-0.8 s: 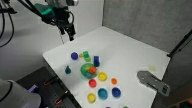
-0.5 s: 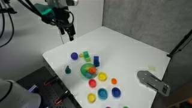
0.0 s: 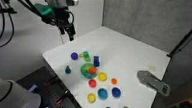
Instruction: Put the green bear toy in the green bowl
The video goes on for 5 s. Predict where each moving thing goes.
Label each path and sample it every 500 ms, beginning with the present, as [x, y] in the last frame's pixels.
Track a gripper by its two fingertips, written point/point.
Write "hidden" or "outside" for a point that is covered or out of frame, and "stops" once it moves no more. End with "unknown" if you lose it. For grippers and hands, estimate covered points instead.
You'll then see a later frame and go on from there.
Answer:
gripper: [71, 41]/[63, 35] [71, 41]/[63, 35] [72, 42]/[65, 36] [77, 46]/[69, 41] [77, 52]/[69, 46] [77, 56]/[70, 51] [76, 58]/[68, 53] [74, 64]/[66, 59] [73, 67]/[66, 62] [72, 69]/[65, 65] [71, 72]/[64, 68]

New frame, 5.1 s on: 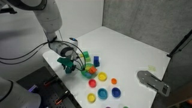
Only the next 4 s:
green bear toy: [68, 70] [68, 70] [71, 67] [78, 61] [84, 62] [85, 68] [84, 71] stops
gripper: [71, 72]/[64, 69] [69, 72]/[65, 71] [71, 69]/[69, 68] [77, 62]/[75, 61] [85, 63]/[83, 62] [87, 68]/[84, 66] [89, 67]/[82, 63] [90, 59]/[84, 55] [84, 49]/[77, 44]

